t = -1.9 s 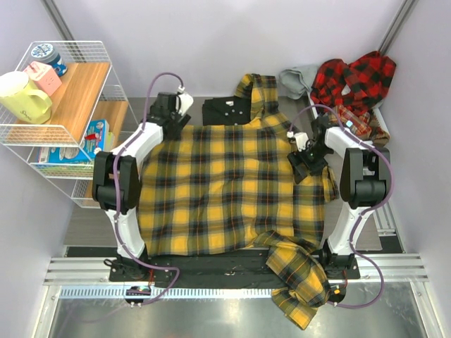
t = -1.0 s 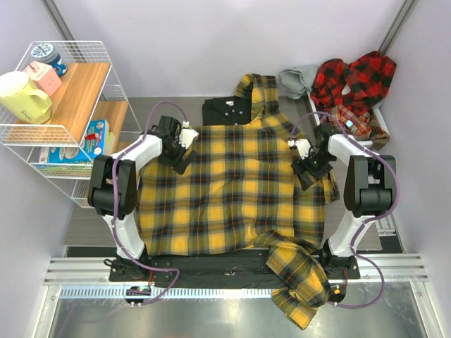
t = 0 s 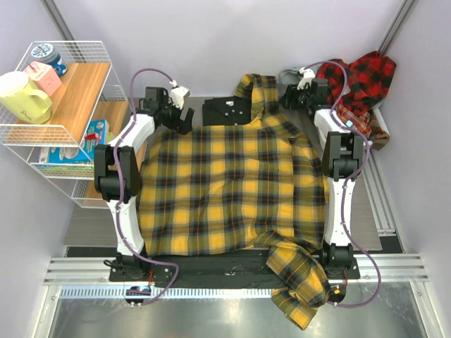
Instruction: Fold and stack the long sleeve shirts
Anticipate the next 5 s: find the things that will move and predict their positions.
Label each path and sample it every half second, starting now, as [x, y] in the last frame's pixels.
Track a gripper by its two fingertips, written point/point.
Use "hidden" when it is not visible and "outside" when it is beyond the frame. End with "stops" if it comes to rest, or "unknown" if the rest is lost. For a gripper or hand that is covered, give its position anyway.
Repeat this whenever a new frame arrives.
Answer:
yellow plaid long sleeve shirt: [238, 194] [238, 194] [238, 193] [239, 192] [239, 192] [239, 192] [239, 191] [240, 193] [241, 200] [242, 211] [241, 213]
robot's left gripper: [175, 119]/[192, 129] [172, 111]/[189, 122] [173, 119]/[184, 130] [174, 126]/[179, 135] [176, 134]/[176, 134] [167, 131]/[169, 134] [168, 134]/[168, 135] [164, 135]/[164, 135] [161, 151]/[161, 151] [161, 174]/[161, 174] [162, 183]/[162, 187]
robot's right gripper: [278, 101]/[288, 100] [267, 101]/[276, 99] [273, 101]/[274, 101] [275, 77]/[275, 77] [276, 79]/[276, 79] [277, 78]/[277, 78] [280, 79]/[281, 79] [291, 85]/[291, 85] [298, 114]/[298, 114] [299, 157]/[299, 157] [295, 192]/[295, 192]

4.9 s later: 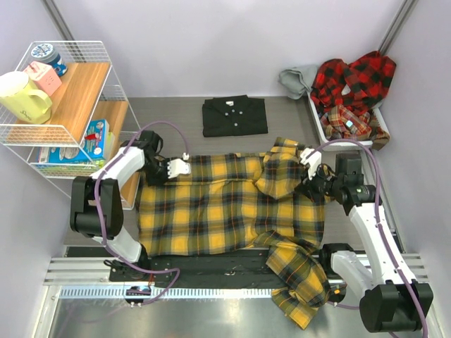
robot's left gripper: [162, 184]/[162, 186] [174, 157]/[178, 169] [189, 154]/[195, 166] [190, 153]/[197, 165] [188, 147]/[197, 159] [208, 150]/[213, 174] [251, 187]/[252, 211] [258, 206]/[258, 207] [238, 239]/[238, 239] [237, 248]/[237, 248] [240, 236]/[240, 236]
robot's right gripper: [296, 188]/[296, 188] [289, 205]/[292, 196] [290, 165]/[304, 161] [288, 163]/[301, 164] [290, 154]/[291, 154] [275, 199]/[275, 199] [270, 206]/[270, 206] [266, 207]/[266, 190] [287, 170]/[304, 149] [284, 165]/[295, 157] [296, 174]/[305, 169]

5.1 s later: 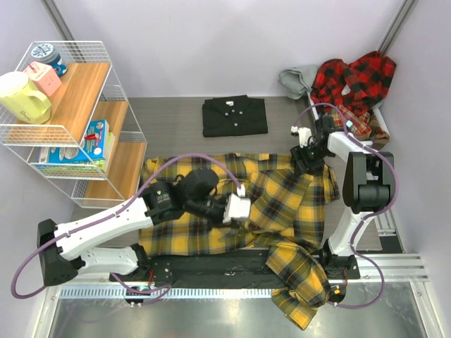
robot's left gripper: [240, 226]/[240, 226] [219, 180]/[225, 192] [196, 173]/[207, 184] [199, 187]/[209, 193] [203, 186]/[211, 192] [205, 189]/[209, 192] [202, 180]/[202, 180] [169, 161]/[169, 161] [169, 173]/[169, 174] [166, 142]/[174, 148] [165, 160]/[170, 165]
robot's right gripper: [296, 175]/[306, 170] [287, 167]/[299, 161] [277, 184]/[286, 179] [273, 194]/[281, 190] [273, 196]/[281, 192] [273, 196]/[282, 191] [273, 196]/[282, 191] [278, 186]/[289, 180] [282, 189]/[291, 184] [281, 167]/[291, 161] [285, 172]/[294, 167]

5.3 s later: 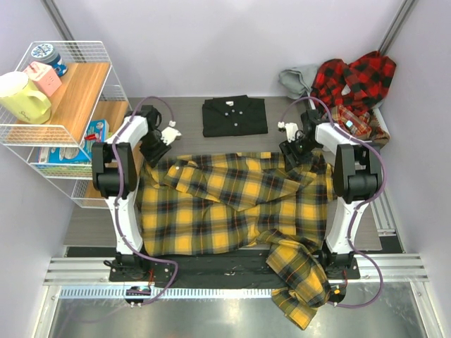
yellow plaid long sleeve shirt: [243, 213] [244, 209] [245, 205] [246, 201] [246, 199] [246, 199] [246, 199] [243, 194] [240, 190] stops
robot's left gripper: [152, 163]/[155, 167] [151, 145]/[160, 154] [166, 174]/[174, 180] [164, 160]/[173, 165] [216, 165]/[221, 184] [304, 240]/[295, 257] [310, 246]/[300, 262] [284, 211]/[284, 211] [237, 189]/[240, 203] [280, 231]/[263, 241] [277, 247]/[257, 251]
robot's right gripper: [288, 171]/[297, 166] [291, 170]/[303, 164] [294, 172]/[305, 166] [289, 153]/[301, 147] [295, 164]/[310, 154] [302, 182]/[320, 177] [303, 181]/[321, 178] [303, 181]/[320, 178] [305, 185]/[321, 182] [303, 187]/[318, 185] [302, 188]/[316, 186]

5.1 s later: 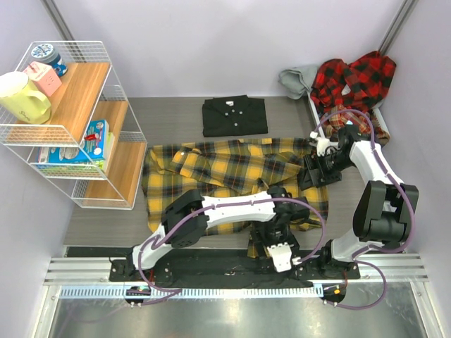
yellow plaid long sleeve shirt: [240, 189] [240, 189] [240, 187] [239, 185] [240, 183] [240, 182] [240, 182] [241, 182] [243, 181] stops
robot's left gripper: [279, 245]/[259, 250] [282, 245]/[264, 250] [284, 233]/[284, 233] [271, 140]/[271, 141] [264, 120]/[264, 120] [267, 116]/[267, 116] [268, 120]/[269, 120] [263, 119]/[271, 119] [176, 166]/[184, 180] [150, 223]/[151, 239] [160, 219]/[163, 237]
robot's right gripper: [302, 189]/[316, 186] [302, 189]/[317, 187] [304, 183]/[319, 179] [311, 150]/[331, 137] [289, 147]/[301, 144] [276, 141]/[287, 136] [279, 135]/[285, 137] [273, 132]/[273, 132] [288, 111]/[288, 110] [292, 121]/[292, 120] [297, 111]/[297, 111]

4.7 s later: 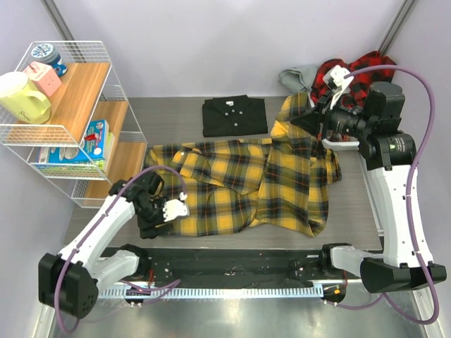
yellow plaid long sleeve shirt: [244, 181] [245, 179] [246, 178] [251, 171] [252, 167] [251, 164] [250, 151] [249, 148] [244, 146] [242, 154] [241, 162]
robot's left gripper: [152, 221]/[154, 238] [160, 219]/[164, 237] [160, 219]/[160, 220] [156, 222]/[156, 222] [155, 222]/[155, 222] [155, 201]/[155, 201] [162, 171]/[162, 171] [162, 161]/[162, 161] [158, 162]/[158, 162] [158, 162]/[158, 163] [158, 151]/[166, 165]
robot's right gripper: [293, 119]/[294, 118] [297, 110]/[297, 110] [298, 109]/[298, 108] [314, 107]/[314, 107] [320, 112]/[320, 111] [306, 83]/[307, 83] [294, 48]/[295, 48] [275, 44]/[276, 44] [256, 39]/[256, 39] [250, 68]/[251, 68] [255, 99]/[255, 99]

